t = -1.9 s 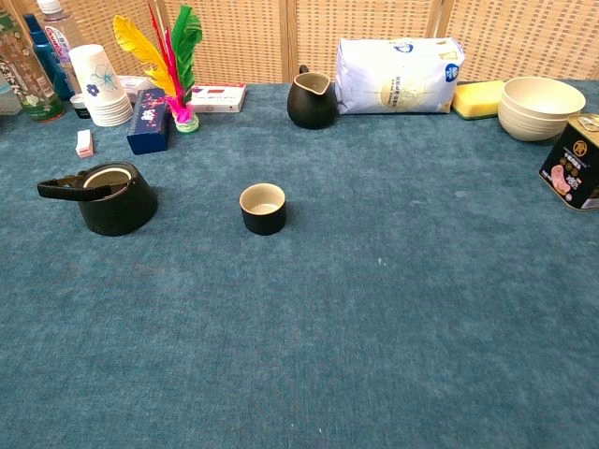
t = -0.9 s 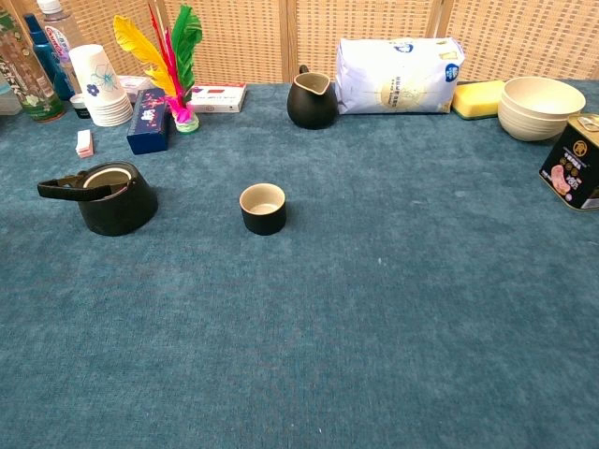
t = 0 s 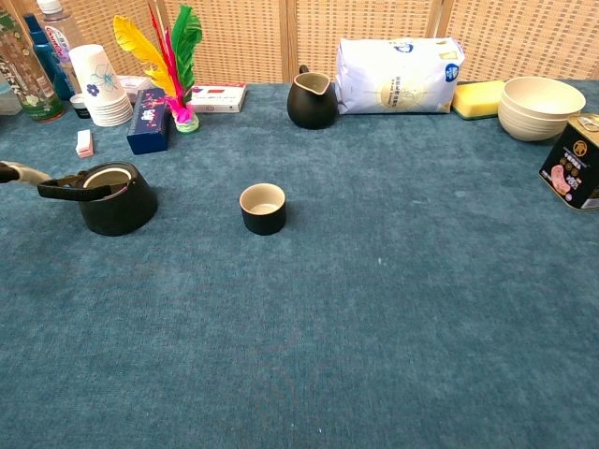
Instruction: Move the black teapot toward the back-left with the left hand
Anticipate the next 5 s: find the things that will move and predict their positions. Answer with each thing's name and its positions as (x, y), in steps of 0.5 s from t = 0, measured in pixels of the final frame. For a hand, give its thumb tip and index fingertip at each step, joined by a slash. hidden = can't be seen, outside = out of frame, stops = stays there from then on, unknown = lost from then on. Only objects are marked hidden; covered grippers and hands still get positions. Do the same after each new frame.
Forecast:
black teapot: (111, 197) (111, 197) (127, 192) (140, 187) (144, 185) (144, 185) (144, 185) (144, 185) (144, 185) (132, 185) (113, 180)
left robot hand: (0, 265)/(53, 181) (7, 272)/(62, 181) (42, 244)/(86, 175) (73, 219)/(110, 164) (94, 200)/(136, 131) (86, 183)/(144, 97) (128, 159)/(181, 60) (178, 155)/(217, 59) (179, 171)/(213, 81) (130, 188)/(170, 102) (77, 171)/(107, 86)

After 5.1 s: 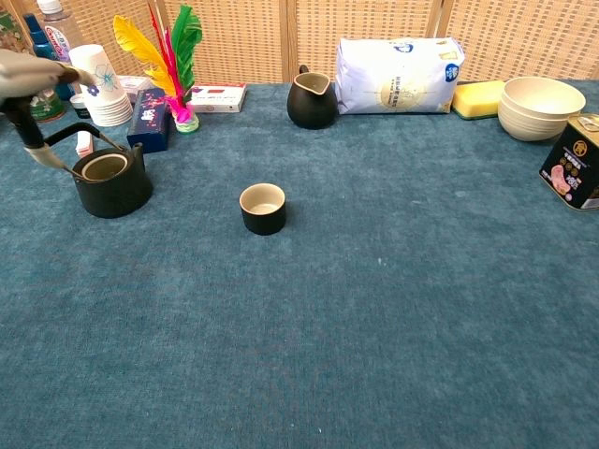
black teapot: (109, 179) (107, 179) (107, 179) (107, 179) (107, 179) (104, 177) (94, 163) (87, 158) stops
left robot hand: (66, 166)/(94, 81) (24, 142)/(53, 59) (18, 152)/(64, 68) (87, 178)/(138, 87) (116, 180)/(159, 91) (115, 186)/(151, 98) (81, 177)/(108, 92) (49, 155)/(70, 71) (38, 135)/(60, 51) (66, 132)/(87, 57) (86, 143)/(105, 93)

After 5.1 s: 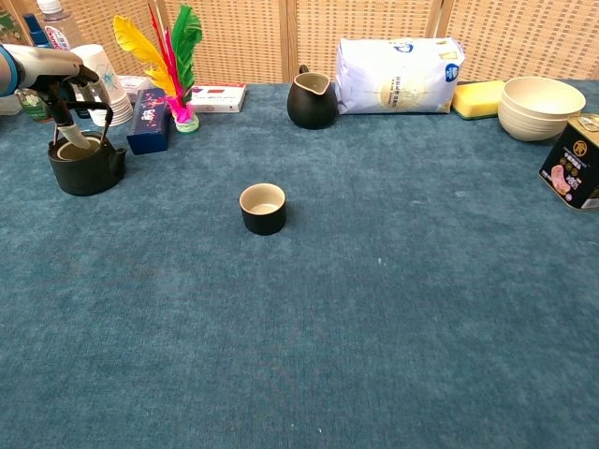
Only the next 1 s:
left robot hand: (89, 146)/(108, 101) (89, 140)/(99, 115) (90, 129)/(96, 120)

